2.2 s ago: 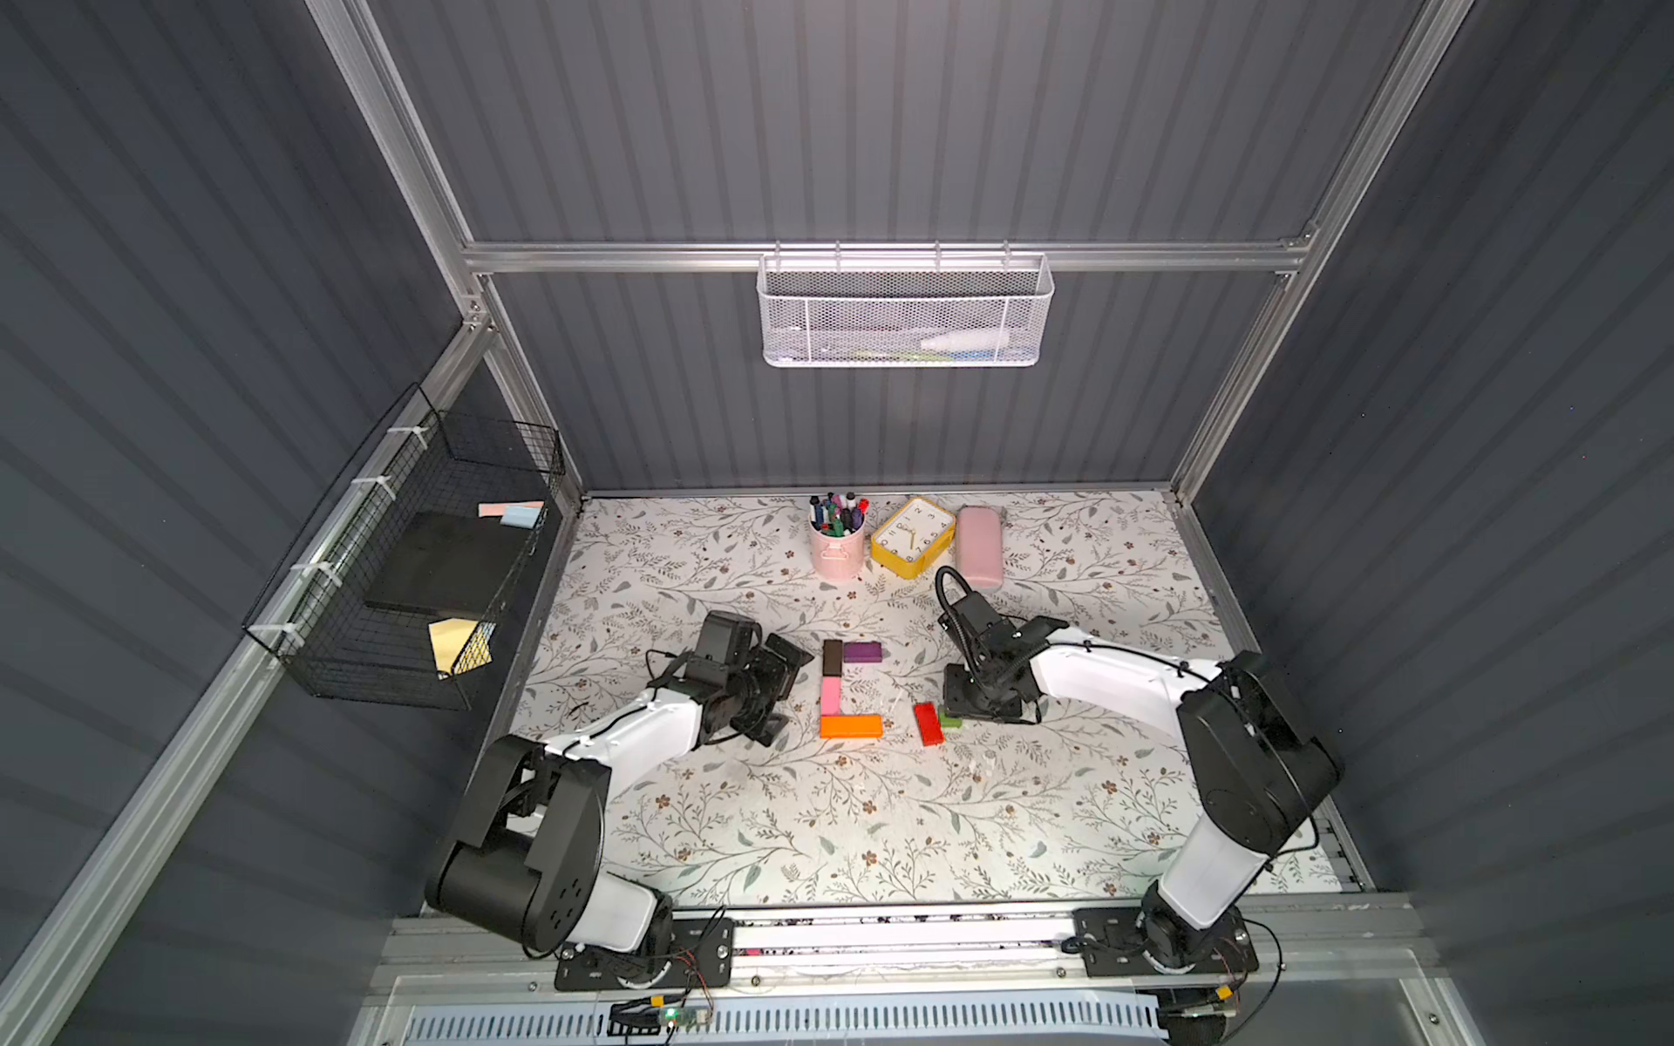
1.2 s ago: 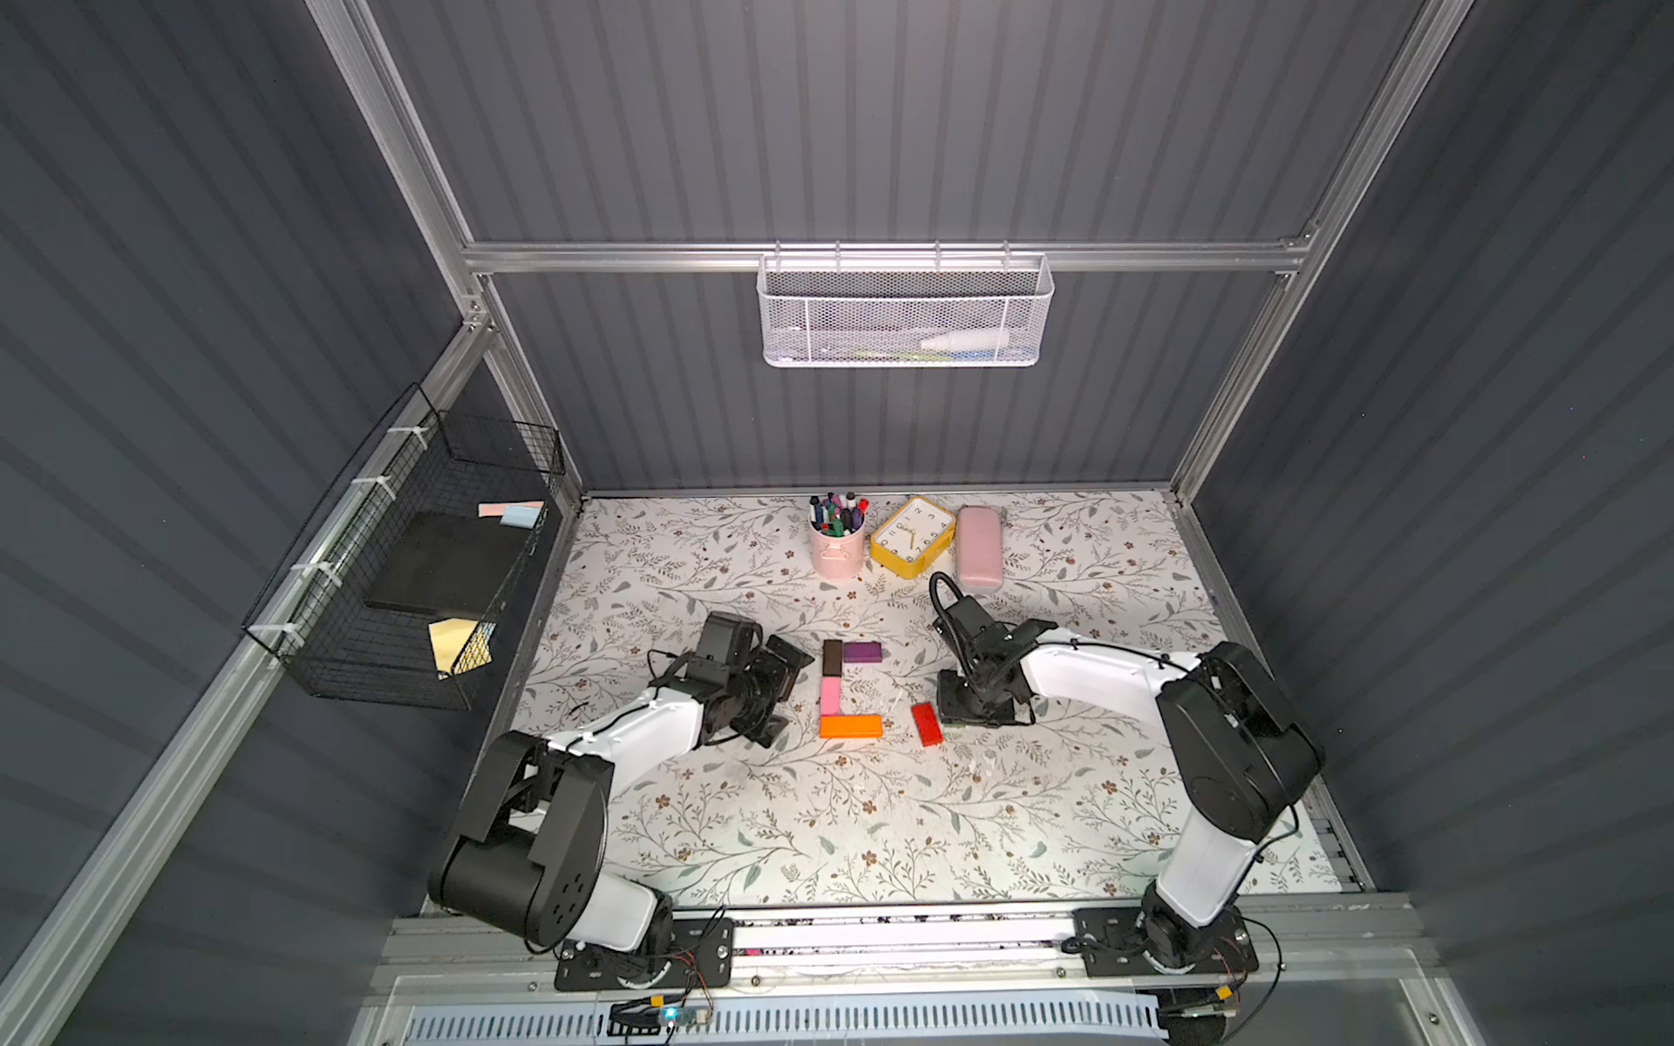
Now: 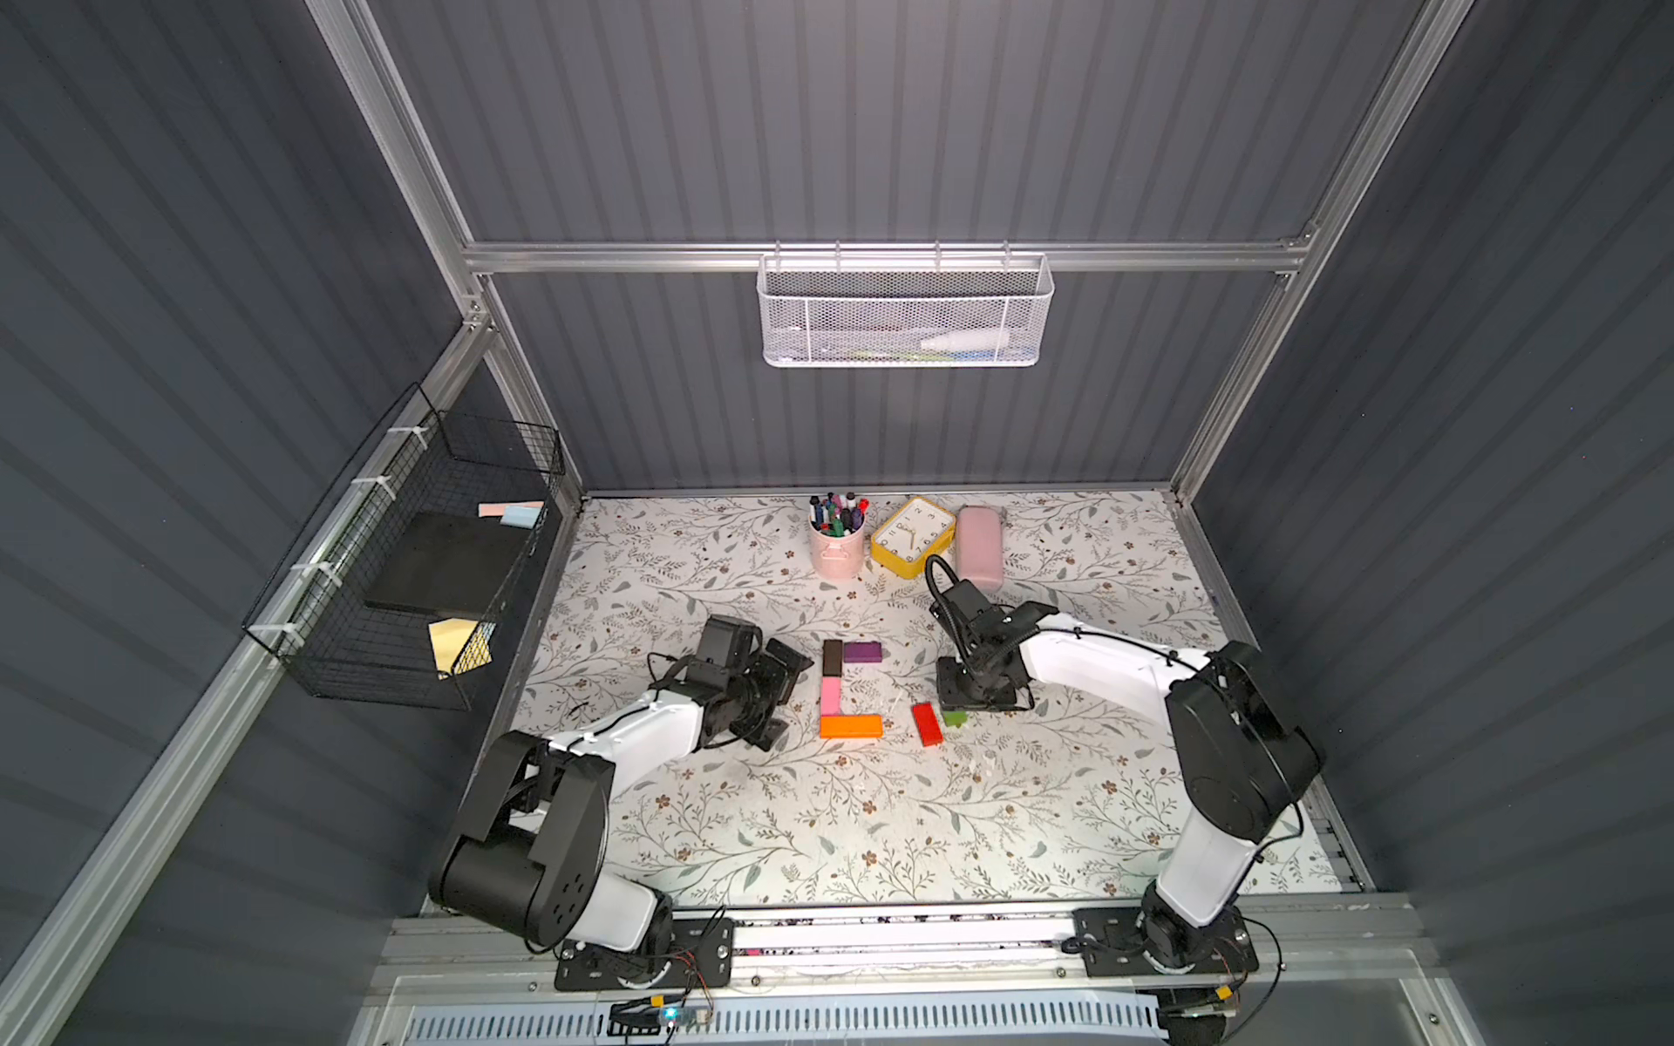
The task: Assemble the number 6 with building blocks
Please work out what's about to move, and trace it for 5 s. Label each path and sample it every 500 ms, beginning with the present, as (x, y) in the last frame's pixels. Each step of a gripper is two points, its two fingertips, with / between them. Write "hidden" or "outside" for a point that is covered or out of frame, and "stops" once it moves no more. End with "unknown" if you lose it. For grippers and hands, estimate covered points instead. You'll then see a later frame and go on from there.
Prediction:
robot's right gripper: (943, 702)/(969, 702) (938, 711)/(972, 710) (940, 720)/(968, 719) (944, 719)/(964, 719) (932, 689)/(952, 689) (893, 678)/(912, 679) (870, 690)/(890, 690) (863, 695)/(883, 696) stops

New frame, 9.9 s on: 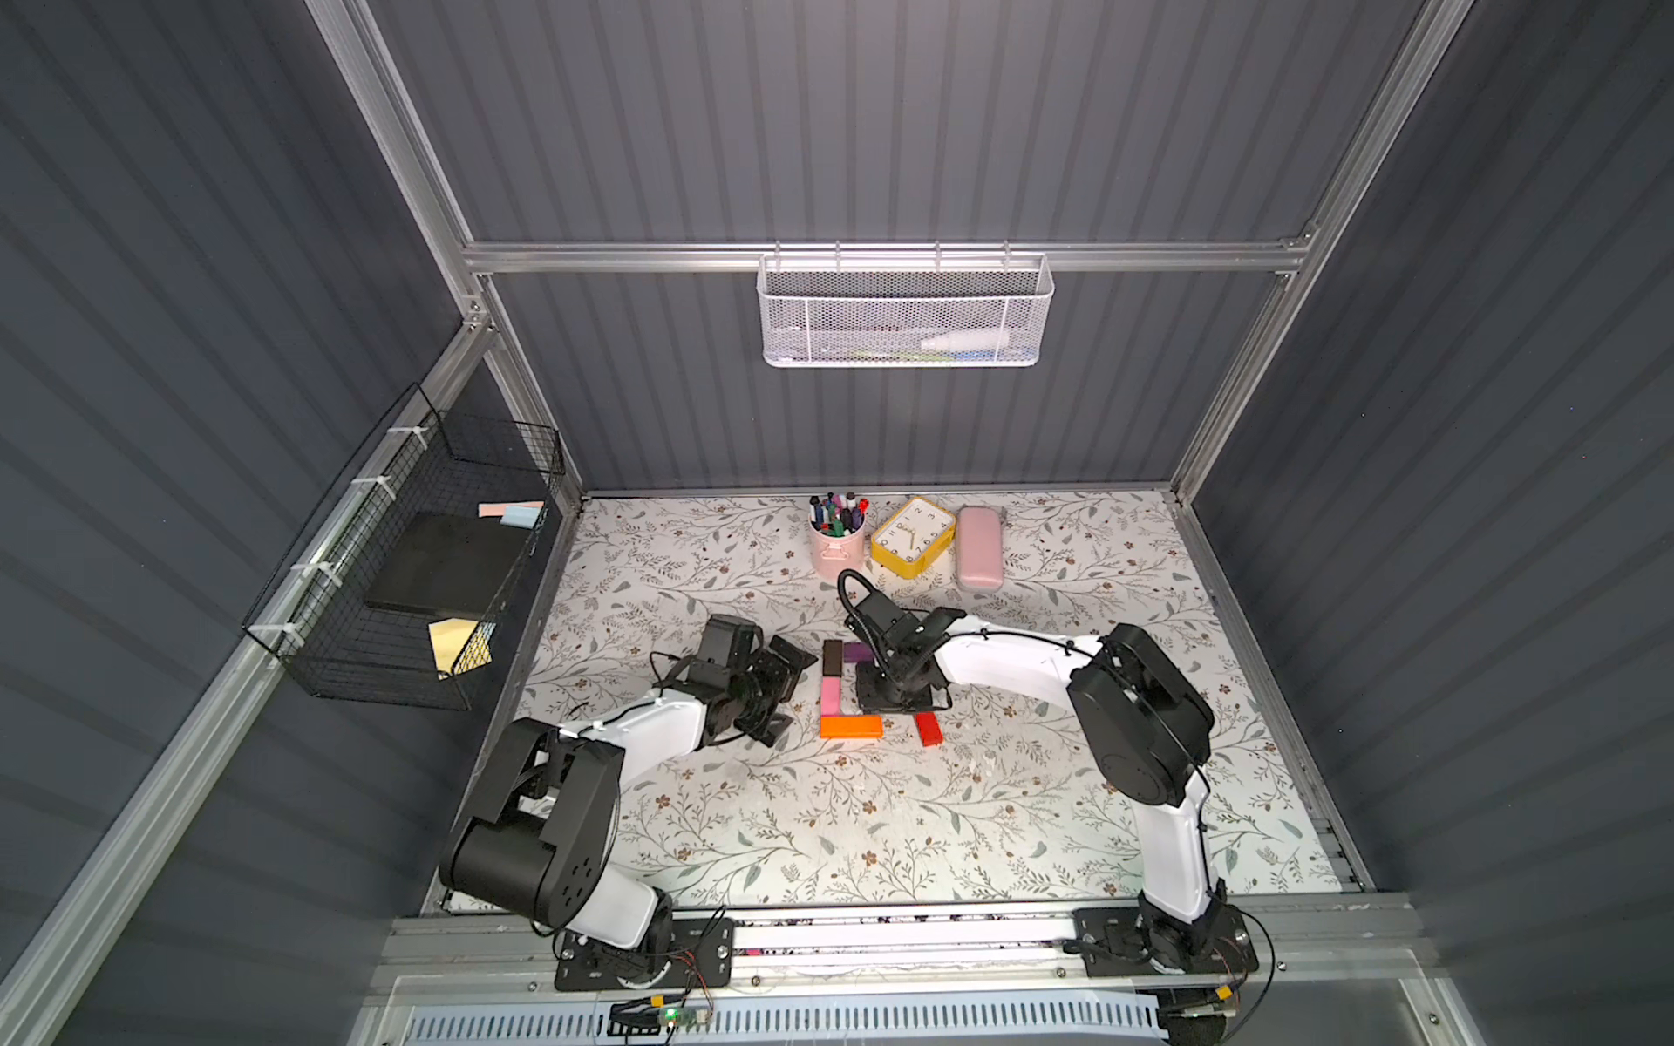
robot's right gripper: (863, 706)/(884, 706) (863, 706)/(884, 706) (862, 706)/(883, 707) (859, 708)/(881, 709) (859, 708)/(880, 709) (858, 709)/(881, 710) (856, 708)/(882, 710) (855, 697)/(886, 699) (874, 685)/(906, 687) (910, 709)/(942, 710) (911, 719)/(944, 720)

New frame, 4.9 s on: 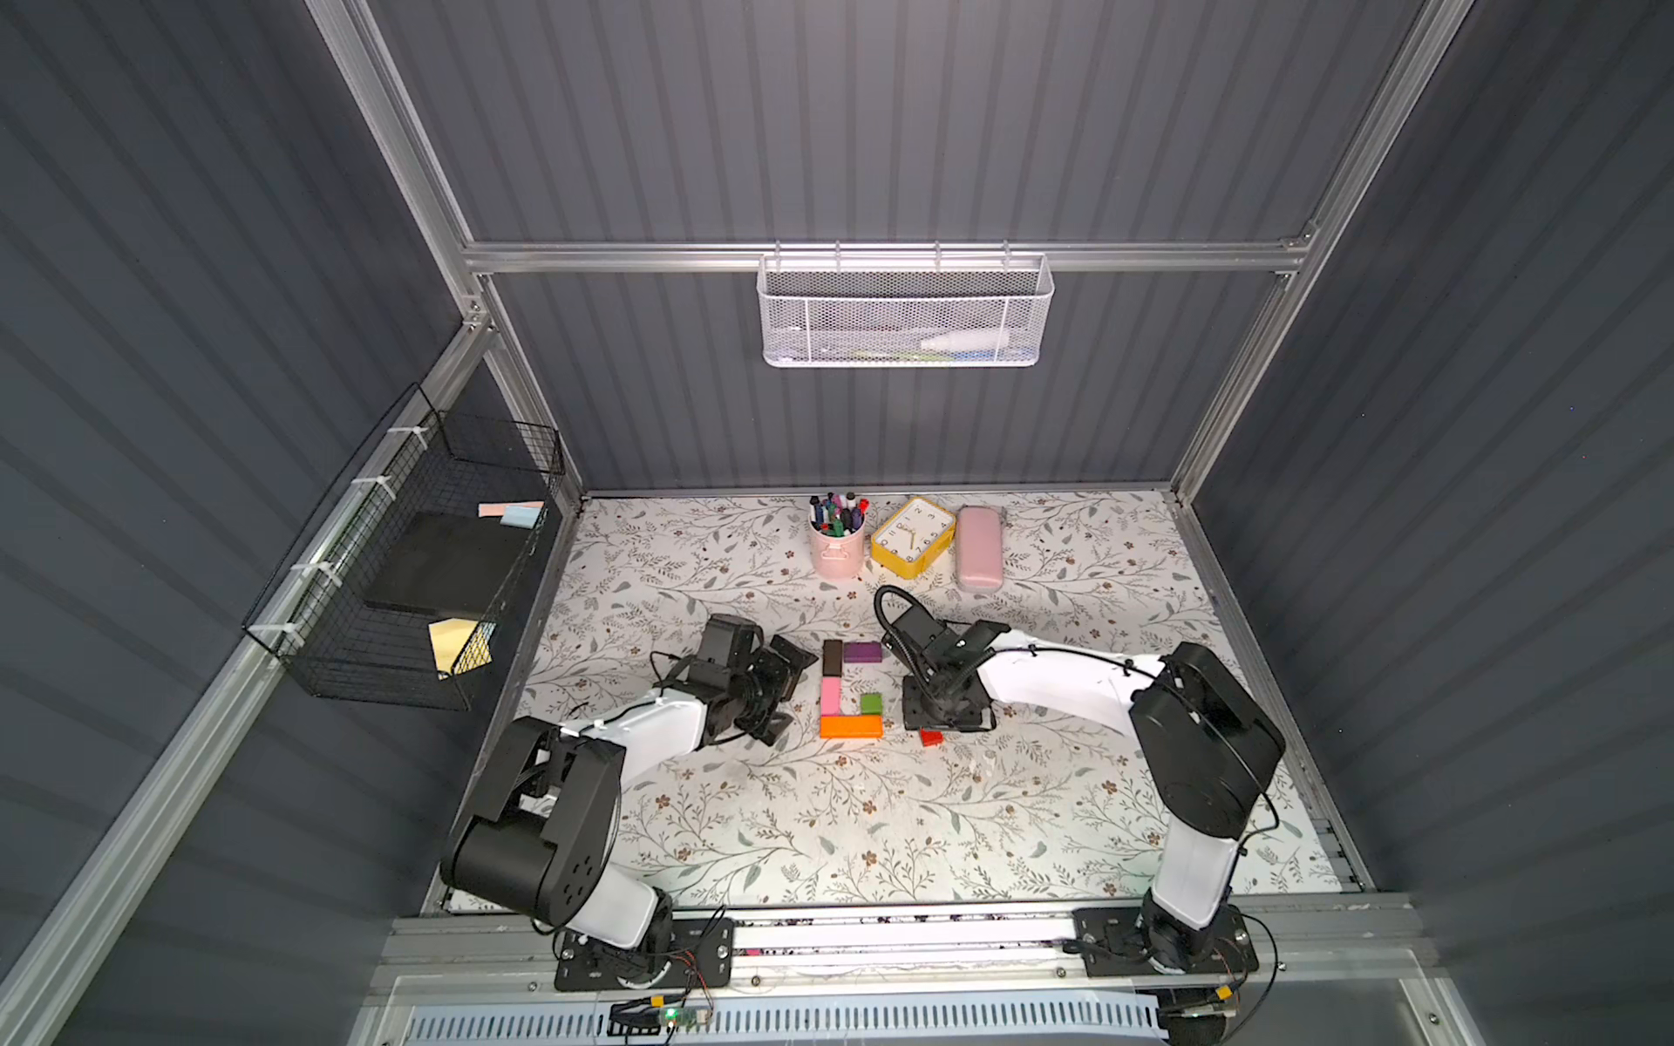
robot's right gripper: (912, 719)/(944, 720) (914, 728)/(945, 728) (928, 737)/(961, 736) (937, 740)/(970, 738) (947, 736)/(981, 735) (947, 729)/(981, 728) (922, 710)/(961, 717) stops

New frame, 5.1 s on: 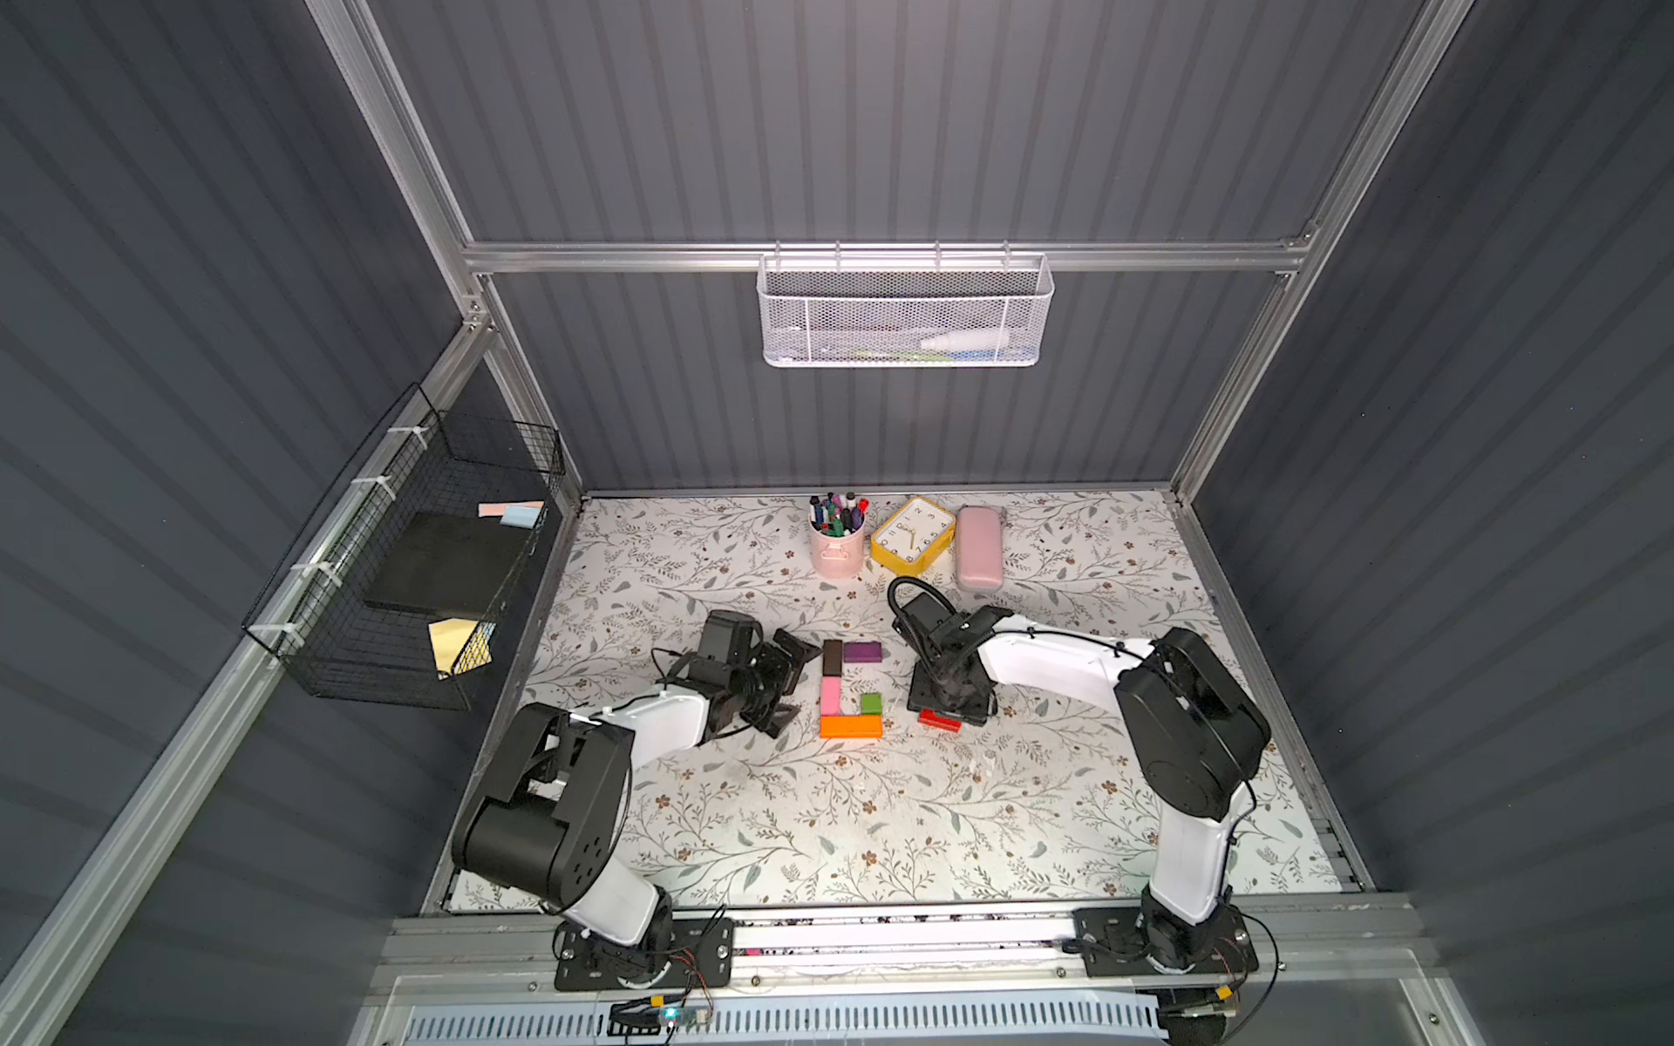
red rectangular block: (939, 719) (933, 706) (920, 684) (907, 670) (893, 670) (876, 672) (866, 680) stops
robot's right gripper: (921, 705)/(961, 714) (919, 699)/(958, 707) (907, 679)/(945, 686) (884, 657)/(922, 661) (868, 658)/(905, 661) (853, 661)/(891, 663) (845, 668)/(883, 669) stops

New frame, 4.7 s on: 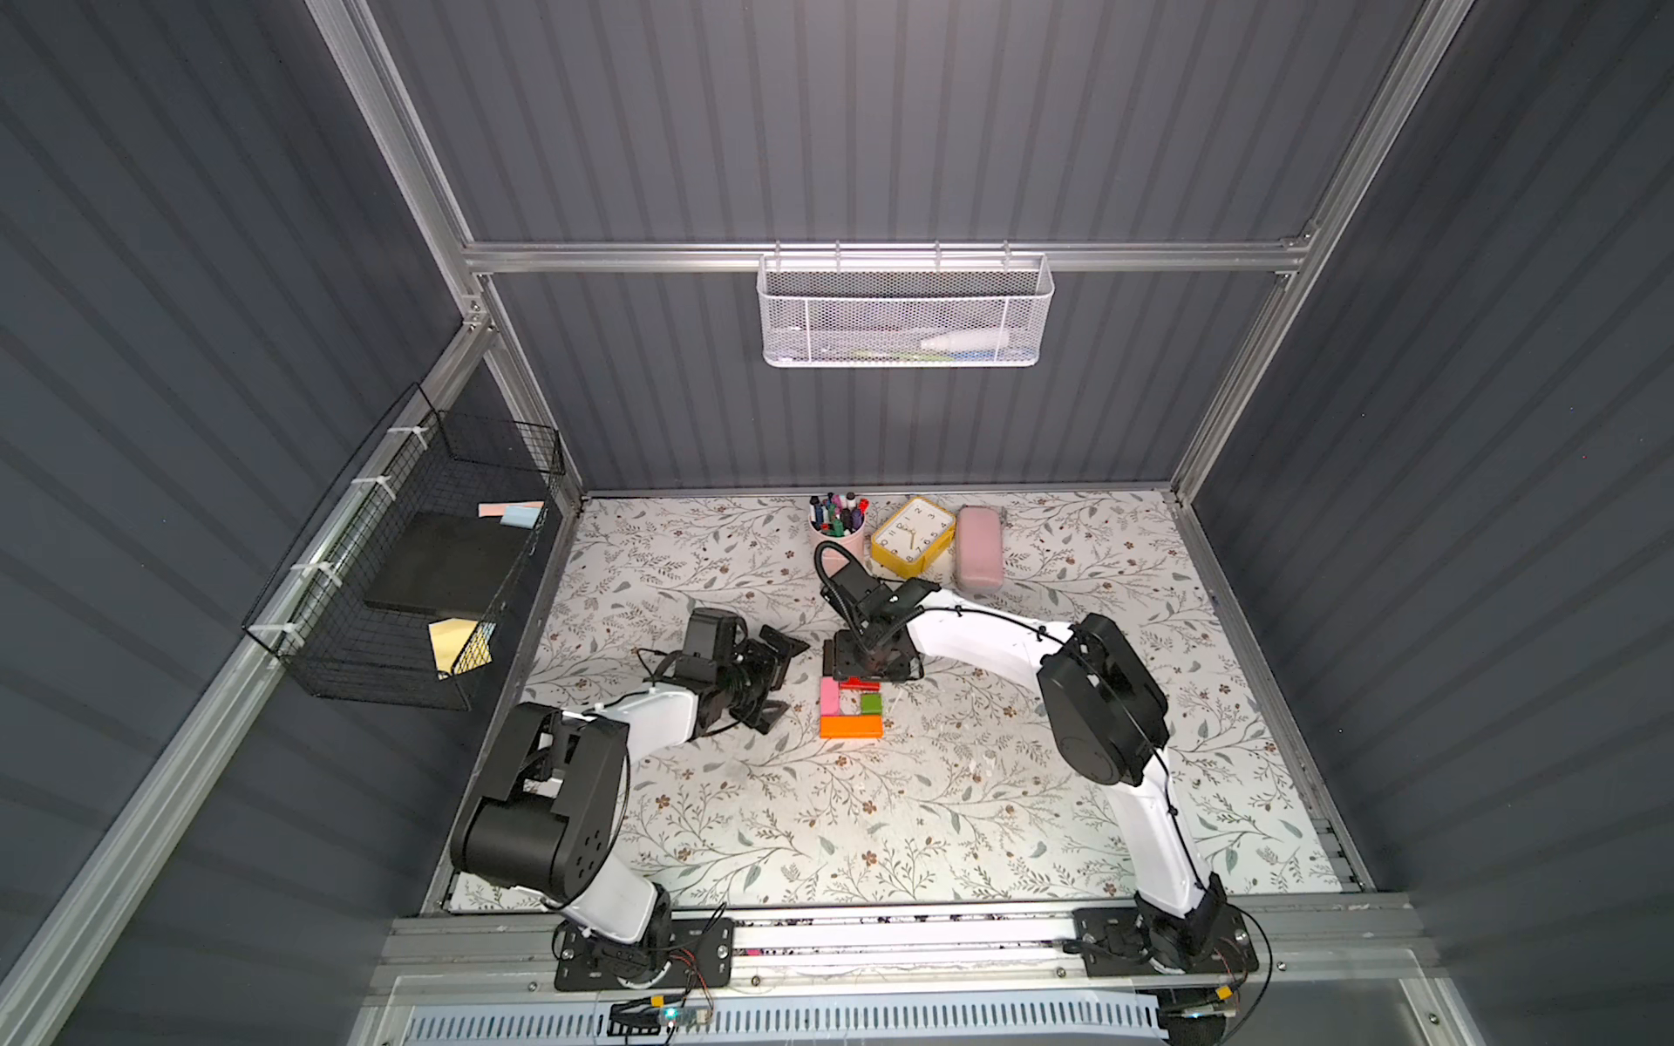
robot's left gripper: (787, 702)/(806, 646) (787, 702)/(806, 646) (787, 702)/(806, 646) (787, 702)/(806, 646) (788, 701)/(806, 645) (788, 701)/(806, 645) (788, 701)/(806, 645) (786, 699)/(807, 645) (774, 701)/(799, 648) (785, 664)/(811, 614) (802, 664)/(827, 615)
robot's right gripper: (839, 672)/(876, 673) (838, 672)/(877, 673) (840, 672)/(878, 673) (839, 673)/(877, 674) (839, 675)/(878, 676) (839, 677)/(878, 678) (837, 677)/(878, 678) (852, 675)/(895, 675) (886, 616)/(933, 620) (913, 622)/(959, 629) (919, 623)/(966, 630)

